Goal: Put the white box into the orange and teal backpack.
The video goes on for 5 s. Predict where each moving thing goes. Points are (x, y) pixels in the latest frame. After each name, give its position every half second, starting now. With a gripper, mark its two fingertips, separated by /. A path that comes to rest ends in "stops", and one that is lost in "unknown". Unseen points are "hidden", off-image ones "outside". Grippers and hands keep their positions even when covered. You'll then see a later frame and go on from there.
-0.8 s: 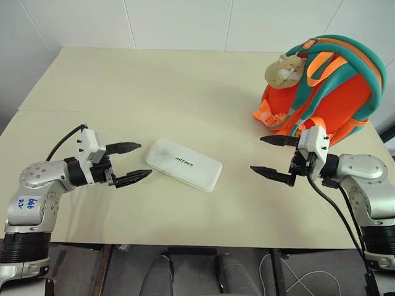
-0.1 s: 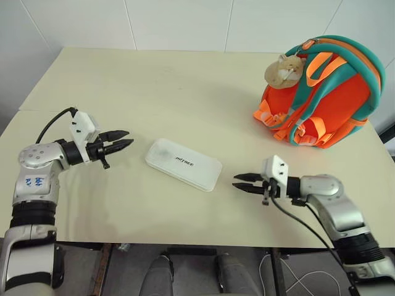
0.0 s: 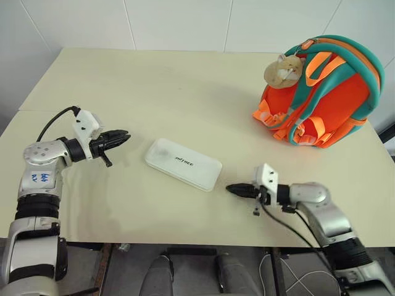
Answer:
white box: (184, 165) (185, 165) (190, 165) (195, 169) (198, 172) (199, 173) (202, 174) (195, 172) (195, 174) (194, 170) (192, 165)
orange and teal backpack: (323, 92) (323, 92) (323, 92) (323, 92) (323, 92) (323, 92) (328, 94) (331, 96) (331, 96) (330, 95) (328, 94)
beige plush keychain: (284, 72) (284, 72) (284, 72) (284, 72) (284, 72) (284, 72) (289, 74) stops
left gripper: (128, 132)/(131, 136) (143, 141)/(144, 145) (154, 155)/(154, 160) (156, 163)/(157, 168) (157, 166)/(159, 174) (146, 166)/(155, 177) (153, 168)/(159, 171) (171, 169)/(175, 166) (177, 177)/(182, 176) (178, 177)/(182, 175) (177, 173)/(181, 172)
right gripper: (226, 186)/(226, 189) (222, 182)/(222, 184) (227, 173)/(227, 175) (234, 171)/(234, 173) (238, 171)/(237, 178) (248, 164)/(245, 183) (247, 169)/(244, 194) (235, 174)/(233, 200) (235, 176)/(231, 203) (270, 151)/(257, 173) (313, 119)/(290, 135)

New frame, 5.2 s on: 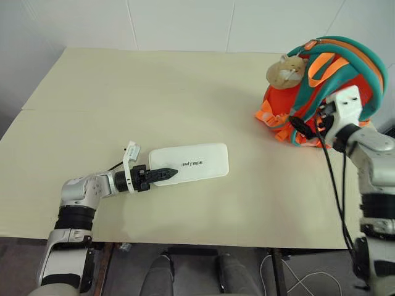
white box: (189, 163) (175, 160) (156, 161) (144, 144) (153, 135) (167, 126) (180, 121) hidden hidden hidden hidden
orange and teal backpack: (325, 92) (315, 91) (274, 104) (272, 126) stops
beige plush keychain: (286, 72) (275, 70) (231, 88) (231, 130) (232, 137) (230, 142) (225, 138) (221, 132) (217, 126) (214, 115) (216, 101)
left gripper: (174, 173)/(178, 171) (164, 171)/(167, 169) (146, 172)/(149, 170) (136, 158)/(138, 157) (141, 144)/(144, 149) (151, 130)/(154, 143) (167, 119)/(169, 136) (187, 111)/(188, 135) (206, 104)/(207, 134) (204, 100)/(206, 129) (207, 93)/(215, 118)
right gripper: (314, 105)/(288, 118) (289, 99)/(269, 104) (248, 104)/(239, 105) (254, 165)/(251, 170) (253, 167)/(250, 172) (248, 166)/(245, 171) (243, 163)/(241, 167) (240, 164)/(238, 169) (238, 165)/(236, 170) stops

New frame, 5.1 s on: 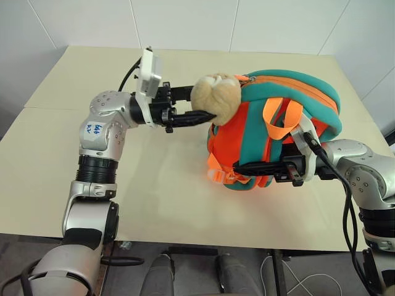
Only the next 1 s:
beige plush keychain: (216, 99) (201, 117) (197, 145)
left gripper: (208, 92)/(217, 116) (194, 115)/(201, 128) (191, 142)/(196, 152)

